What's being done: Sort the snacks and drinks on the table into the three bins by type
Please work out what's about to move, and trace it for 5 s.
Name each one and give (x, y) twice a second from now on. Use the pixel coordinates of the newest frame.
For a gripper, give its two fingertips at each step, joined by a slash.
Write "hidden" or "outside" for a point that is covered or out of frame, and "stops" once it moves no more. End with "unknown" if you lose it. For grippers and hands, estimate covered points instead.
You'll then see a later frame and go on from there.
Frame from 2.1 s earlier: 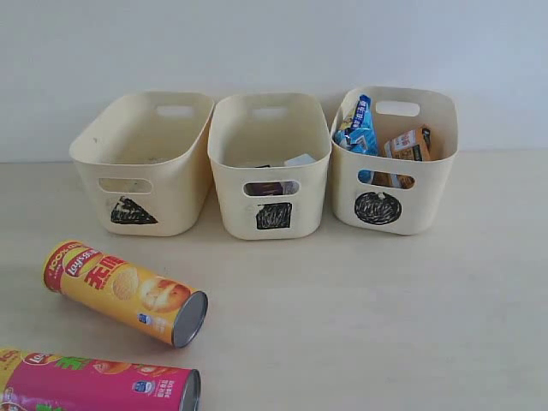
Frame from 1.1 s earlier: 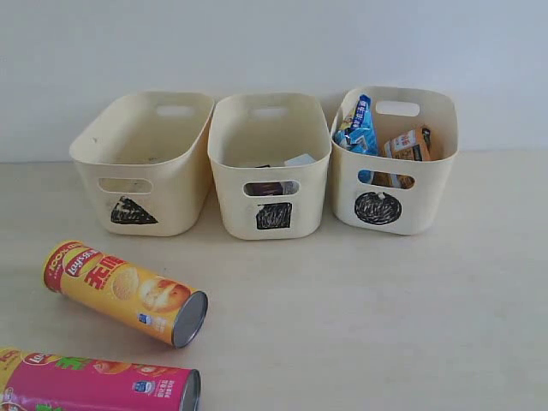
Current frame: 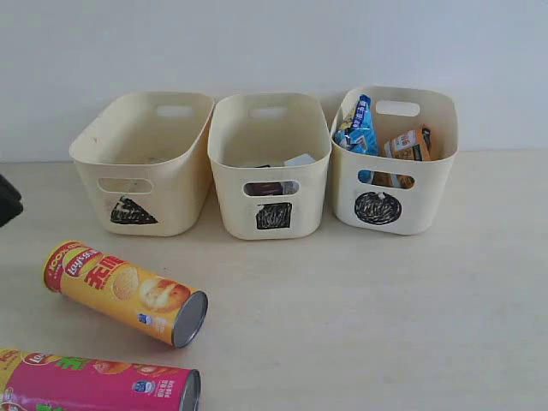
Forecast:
pink chips can: (93, 385) (93, 385) (93, 385) (88, 390) (78, 326) (91, 111) (113, 67) (143, 121) (148, 139) (152, 156) (155, 167)
robot's left gripper: (7, 208)/(7, 213) outside (85, 358)/outside (115, 387)/outside (100, 325)/(83, 398) (64, 42)/(119, 70) (108, 65)/(152, 68) (131, 112)/(171, 113) (114, 91)/(153, 94) (111, 83)/(113, 84) (118, 110)/(120, 113)

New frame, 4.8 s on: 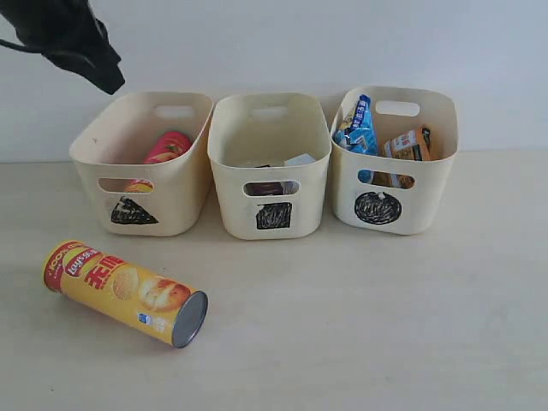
yellow chips can: (125, 293) (125, 293) (125, 293) (125, 293) (125, 294) (120, 283) (106, 211) (115, 118) (128, 79) (133, 104) (125, 104)
robot's left gripper: (114, 85)/(116, 87) (115, 173)/(114, 176) (79, 283)/(67, 306) (122, 244)/(78, 324) (167, 273)/(128, 338) (159, 279)/(133, 329) (132, 170)/(133, 229) (91, 5)/(146, 30) (108, 49)/(154, 50) (109, 84)/(161, 85) (108, 63)/(165, 71)

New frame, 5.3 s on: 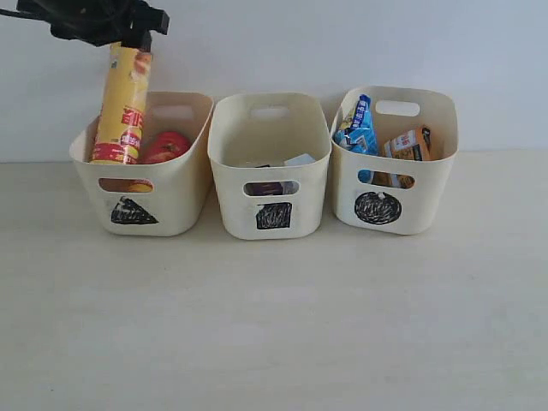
yellow chips can: (123, 107) (132, 133) (139, 154) stops
robot's left gripper: (102, 39)/(151, 46) (94, 62)/(98, 62) (2, 131)/(6, 131) outside outside outside outside outside outside outside outside

